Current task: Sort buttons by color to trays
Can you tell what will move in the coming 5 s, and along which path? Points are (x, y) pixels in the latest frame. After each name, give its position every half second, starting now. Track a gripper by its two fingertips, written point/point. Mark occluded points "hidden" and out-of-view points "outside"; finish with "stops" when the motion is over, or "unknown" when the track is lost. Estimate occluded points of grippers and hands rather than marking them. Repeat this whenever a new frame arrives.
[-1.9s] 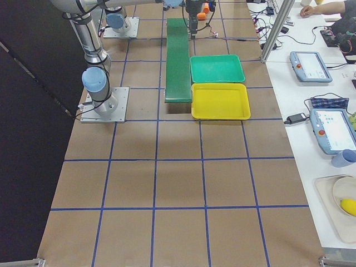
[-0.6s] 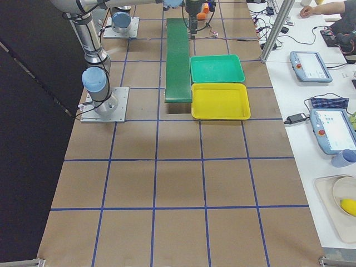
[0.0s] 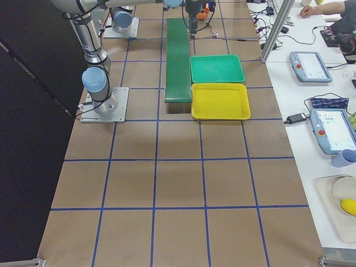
orange cylinder: (201, 16) (200, 11) hidden hidden (180, 17) (180, 18) (180, 21) (179, 24) (179, 27) (179, 28) (179, 30)
robot's left gripper: (200, 9)/(201, 14) (199, 15)/(200, 20) (199, 16)/(199, 19) (195, 11)/(195, 14) (184, 15)/(181, 18) (179, 21)/(174, 23) (181, 24)/(174, 26) (184, 15)/(175, 19) outside/(180, 5) outside/(177, 3) (177, 1)/(176, 6)

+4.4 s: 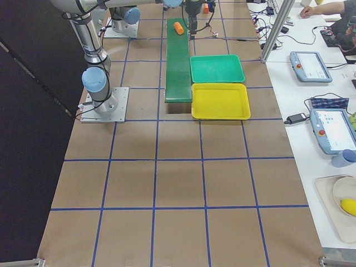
orange cylinder: (179, 28) (179, 30) (179, 31) (179, 33) (179, 34) (179, 36) (179, 38) (179, 39) (179, 41) (179, 42) (179, 44)
robot's left gripper: outside/(177, 2) (177, 1)/(176, 6) (176, 2)/(175, 7) (174, 3)/(173, 7) (173, 4)/(173, 6) (178, 0)/(177, 2) (183, 7)/(183, 9) (179, 18)/(180, 20) (178, 24)/(179, 26) (179, 19)/(180, 24) (181, 5)/(184, 10)
robot's right gripper: (191, 29)/(192, 39) (191, 28)/(192, 39) (191, 28)/(192, 39) (191, 29)/(192, 39) (188, 32)/(189, 42) (179, 31)/(180, 40) (181, 32)/(182, 41) (189, 31)/(191, 41) (195, 37)/(196, 47) (195, 42)/(196, 53) (191, 45)/(192, 56)

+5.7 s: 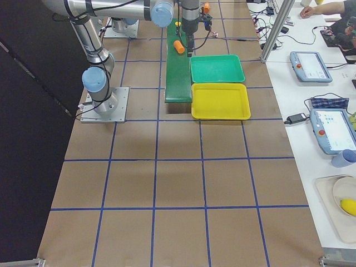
orange cylinder: (179, 47) (179, 48) (179, 50) (179, 51) (179, 53) (179, 55) (179, 57) (179, 59) (179, 60) (179, 62) (179, 63)
yellow push button: (178, 27) (178, 28) (178, 29) (178, 31) (178, 32) hidden hidden (178, 37) (178, 39) (178, 39) hidden
robot's left gripper: outside/(174, 1) (169, 0)/(166, 5) (169, 4)/(164, 8) (169, 6)/(164, 10) (168, 7)/(164, 11) (168, 6)/(165, 10) (174, 4)/(172, 8) (183, 7)/(183, 12) (184, 17)/(185, 22) (180, 23)/(181, 28) (182, 18)/(183, 24)
robot's right gripper: (188, 46)/(189, 57) (187, 45)/(189, 56) (187, 45)/(188, 55) (186, 42)/(188, 52) (177, 45)/(178, 56) (167, 44)/(170, 55) (162, 43)/(169, 53) (161, 44)/(172, 53) (164, 51)/(177, 58) (165, 59)/(179, 62) (169, 64)/(183, 65)

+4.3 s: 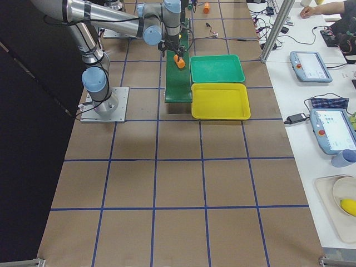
orange cylinder: (179, 61) (179, 63) (179, 64) (179, 66) (179, 68) (179, 70) (179, 71) (179, 73) (180, 75) (180, 77) (180, 79)
robot's left gripper: (182, 21)/(183, 26) (180, 21)/(181, 28) (184, 9)/(186, 15) outside/(186, 4) outside/(182, 2) (182, 2)/(181, 7) (182, 5)/(181, 8) (182, 4)/(181, 6) (184, 7)/(184, 9) (181, 17)/(181, 19) (179, 23)/(179, 26)
robot's right gripper: (164, 56)/(178, 61) (167, 62)/(181, 65) (171, 65)/(185, 66) (170, 66)/(184, 67) (167, 69)/(181, 70) (169, 71)/(184, 71) stops

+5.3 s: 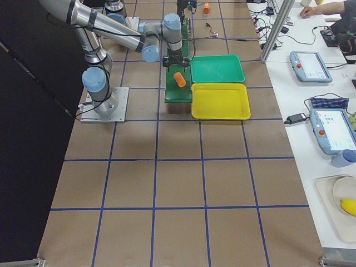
orange cylinder: (180, 80) (180, 82) (180, 84) (180, 87) (180, 89) (180, 91) (180, 93) (181, 98) (182, 108) (186, 116) (189, 122)
yellow push button: hidden hidden hidden (178, 66) (178, 68) (178, 69) (178, 70) (178, 71) (178, 72) (179, 72) (187, 73)
yellow push button: hidden hidden hidden (180, 29) (180, 31) (180, 32) (180, 34) (180, 35) (180, 37) hidden hidden
robot's left gripper: (177, 24)/(178, 27) (181, 17)/(183, 24) (187, 6)/(188, 12) (187, 1)/(187, 6) (188, 3)/(186, 8) (189, 5)/(187, 10) (190, 3)/(188, 8) (191, 3)/(189, 8) (191, 5)/(189, 9) (190, 5)/(188, 10) (188, 2)/(187, 6)
robot's right gripper: (170, 71)/(184, 72) (170, 71)/(184, 72) (170, 71)/(184, 72) (170, 71)/(184, 72) (170, 71)/(184, 72) (170, 72)/(184, 72) (170, 72)/(184, 72) (170, 72)/(184, 72) (170, 72)/(183, 72) (174, 73)/(180, 73) (181, 70)/(187, 70)

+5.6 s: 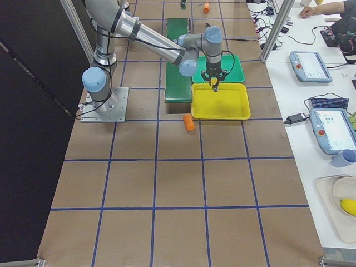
yellow push button: (215, 85) (210, 96) (205, 106) stops
green push button with dark body: hidden hidden hidden hidden hidden hidden (181, 68) (193, 66) (207, 65) (216, 66) (216, 68)
yellow push button: (179, 42) hidden hidden hidden hidden hidden hidden hidden hidden (180, 55) (180, 56)
robot's left gripper: (183, 4)/(183, 8) (176, 17)/(178, 22) (176, 22)/(177, 28) (186, 10)/(187, 16) outside/(200, 3) outside/(205, 2) outside/(206, 3) outside/(205, 4) (205, 3)/(205, 8) (205, 6)/(205, 10) (204, 7)/(205, 11)
robot's right gripper: (209, 84)/(216, 84) (205, 84)/(219, 85) (188, 77)/(203, 79) (179, 77)/(193, 77) (177, 77)/(191, 76) (176, 75)/(190, 74) (174, 71)/(187, 70) (181, 72)/(187, 71) (201, 65)/(207, 64) (214, 68)/(220, 67) (207, 68)/(220, 67)

